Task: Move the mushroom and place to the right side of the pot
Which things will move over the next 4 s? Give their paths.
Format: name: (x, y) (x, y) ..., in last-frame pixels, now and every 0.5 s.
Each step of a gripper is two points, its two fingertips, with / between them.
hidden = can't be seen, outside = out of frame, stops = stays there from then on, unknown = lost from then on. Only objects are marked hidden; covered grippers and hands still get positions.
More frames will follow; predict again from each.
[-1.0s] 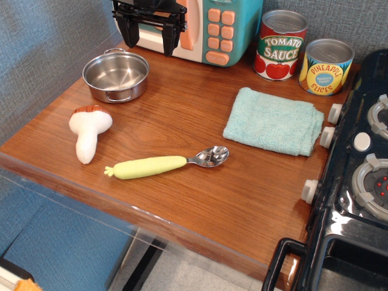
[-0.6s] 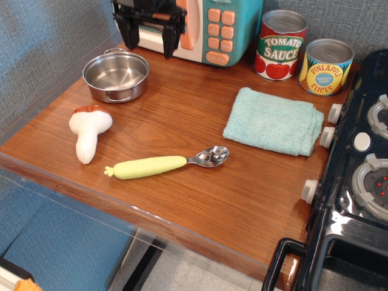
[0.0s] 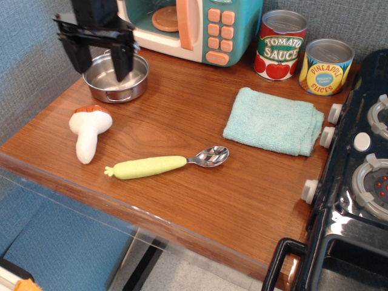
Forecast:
white plush mushroom with brown cap: (90, 130) (91, 129) (93, 124) (90, 120) (106, 102) (149, 79) (174, 85) (181, 94) (181, 97)
black robot gripper: (82, 73)/(121, 81) (38, 127)/(80, 135) (58, 144)/(97, 150) (72, 141)/(102, 146) (92, 118)/(115, 122) (134, 92)/(156, 96) (159, 96)/(182, 100) (163, 94)/(196, 99) (164, 84)/(204, 89)

